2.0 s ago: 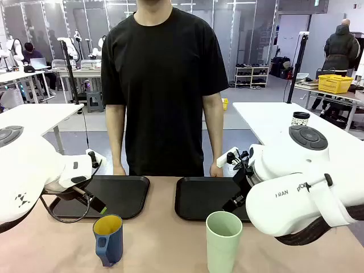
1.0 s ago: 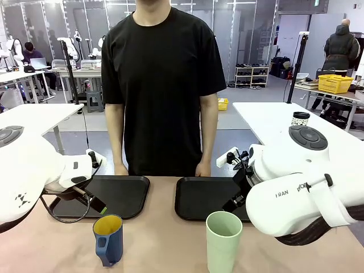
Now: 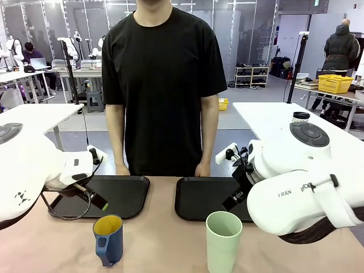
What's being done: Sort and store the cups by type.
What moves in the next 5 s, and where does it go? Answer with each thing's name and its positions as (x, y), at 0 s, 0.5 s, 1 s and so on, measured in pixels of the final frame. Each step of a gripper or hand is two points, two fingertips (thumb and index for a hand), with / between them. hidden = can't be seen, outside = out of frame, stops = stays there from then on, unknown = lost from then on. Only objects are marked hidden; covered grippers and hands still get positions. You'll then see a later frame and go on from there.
hand on the left: (130, 180)/(126, 187) (130, 180)/(126, 187) (130, 180)/(126, 187) (130, 180)/(126, 187) (129, 180)/(125, 187) (128, 181)/(124, 188) (129, 180)/(125, 188) (129, 179)/(125, 186) (126, 176)/(122, 184) (122, 178)/(118, 186) (127, 180)/(123, 188)
hand on the right: (196, 177)/(200, 185) (196, 177)/(200, 185) (196, 177)/(200, 185) (196, 177)/(200, 185) (195, 177)/(198, 185) (194, 177)/(198, 185) (195, 177)/(198, 185) (187, 80)/(194, 91) (191, 148)/(208, 170) (186, 144)/(202, 166) (190, 152)/(205, 175)
robot's left gripper: (103, 206)/(85, 194) (113, 176)/(94, 160) (115, 175)/(96, 158) (113, 173)/(95, 157) (78, 161)/(59, 152) (70, 166)/(52, 160) (71, 170)/(53, 166) stops
robot's right gripper: (246, 191)/(227, 205) (248, 151)/(226, 169) (246, 145)/(224, 166) (251, 145)/(228, 164) (280, 151)/(257, 159) (287, 160)/(264, 164) (287, 165)/(264, 167) stops

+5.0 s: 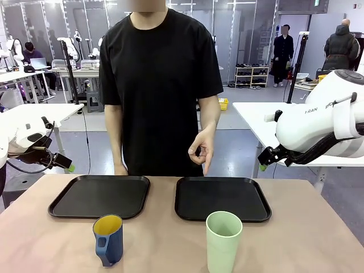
hand on the left: (127, 180)/(123, 188) (134, 181)/(130, 188) stops
robot's right gripper: (286, 165)/(263, 168) (286, 164)/(265, 170) (297, 162)/(293, 183) (297, 163)/(296, 186) (296, 183)/(300, 207) (283, 202)/(292, 227) (265, 224)/(281, 250) (255, 228)/(269, 251) (249, 222)/(258, 245) (244, 226)/(254, 251) (243, 226)/(254, 251)

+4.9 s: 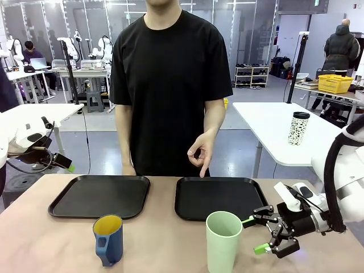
light green cup: (224, 243) (224, 243) (224, 243) (224, 243) (224, 243) (222, 245) (221, 246) (221, 246) (218, 244) (212, 230) (208, 223)
hand on the right: (189, 154)/(201, 177) (188, 154)/(201, 177) (188, 155)/(200, 179) (188, 156)/(200, 180) (187, 158)/(199, 181) (188, 157)/(200, 181) (188, 156)/(200, 180) (188, 156)/(200, 180) (189, 157)/(196, 172) (201, 168)/(204, 175) (206, 176)/(210, 184)
robot's right gripper: (243, 227)/(254, 251) (241, 228)/(253, 253) (232, 239)/(250, 263) (230, 241)/(249, 265) (221, 233)/(239, 256) (215, 237)/(233, 260) (208, 243)/(228, 267) (203, 248)/(222, 270) (203, 249)/(220, 269) (194, 233)/(209, 254) (190, 219)/(203, 242)

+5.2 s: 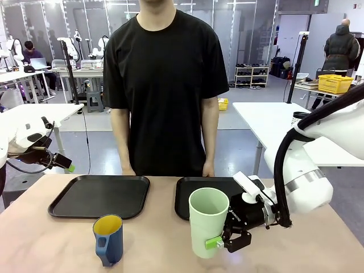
light green cup: (208, 222) (208, 222) (208, 222) (208, 222) (208, 222) (208, 222) (208, 222) (208, 220) (213, 204) (219, 168) (220, 163)
hand on the left: (136, 183)/(132, 191) (136, 182)/(132, 190) (136, 182)/(132, 190) (136, 181)/(132, 189) (136, 180)/(132, 188) (132, 179)/(128, 187) (126, 178)/(122, 186) (129, 179)/(125, 187) (135, 180)/(131, 188) stops
hand on the right: (204, 177)/(208, 185) (203, 177)/(207, 185) (203, 176)/(207, 184) (200, 169)/(205, 177) (190, 140)/(198, 150) (189, 140)/(197, 160) (186, 141)/(196, 160) (187, 142)/(196, 162) (190, 143)/(198, 164) stops
robot's right gripper: (190, 221)/(204, 244) (190, 222)/(204, 244) (190, 222)/(204, 244) (190, 222)/(204, 244) (190, 222)/(204, 244) (190, 222)/(204, 244) (190, 222)/(204, 244) (190, 222)/(204, 244) (199, 202)/(209, 221) (207, 162)/(213, 175) (212, 155)/(216, 166)

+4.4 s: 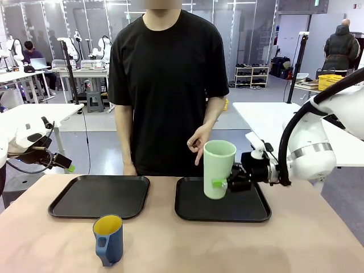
light green cup: (218, 169) (220, 164) (222, 159) (220, 165) (219, 171) (219, 176) (218, 179) (220, 179) stops
hand on the right: (188, 144)/(196, 165) (188, 144)/(195, 165) (187, 144)/(195, 165) (187, 145)/(195, 166) (187, 146)/(195, 168) (187, 146)/(195, 167) (187, 147)/(192, 166) (191, 156)/(196, 171) (200, 170)/(204, 180) (203, 176)/(208, 184) (204, 176)/(208, 184)
robot's right gripper: (206, 168)/(212, 182) (212, 155)/(216, 166) (211, 156)/(215, 167) (211, 164)/(213, 175) (212, 170)/(212, 180) (212, 175)/(212, 185) (212, 178)/(212, 188) (215, 178)/(214, 189) (219, 177)/(218, 189) (232, 179)/(232, 190) (251, 179)/(249, 191)

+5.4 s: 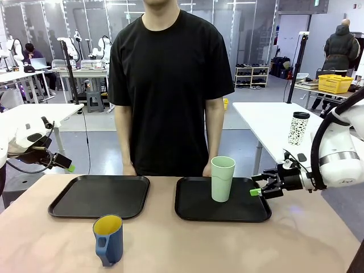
hand on the left: (136, 180)/(133, 188) (137, 175)/(133, 182) (114, 118)/(109, 125) (112, 84)/(100, 81) (125, 162)/(107, 186) (127, 163)/(109, 188) (131, 165)/(113, 190) (133, 166)/(113, 191) (133, 166)/(113, 190) (134, 165)/(114, 189) (136, 166)/(118, 190)
hand on the right: (204, 176)/(208, 184) (203, 176)/(208, 184) (204, 176)/(208, 184) (205, 175)/(209, 182) (198, 174)/(204, 176) (195, 175)/(201, 177) (201, 176)/(206, 181) (204, 176)/(209, 183) stops
robot's left gripper: (71, 170)/(53, 166) (71, 170)/(53, 166) (71, 170)/(53, 166) (71, 170)/(53, 166) (71, 170)/(53, 166) (71, 170)/(53, 166) (68, 174)/(52, 166) (37, 209)/(39, 190) (24, 216)/(33, 195) (27, 220)/(35, 199) (25, 241)/(39, 218)
robot's right gripper: (253, 179)/(251, 192) (252, 180)/(251, 192) (252, 180)/(251, 192) (282, 175)/(282, 194) (299, 186)/(306, 209) (302, 187)/(310, 210) stops

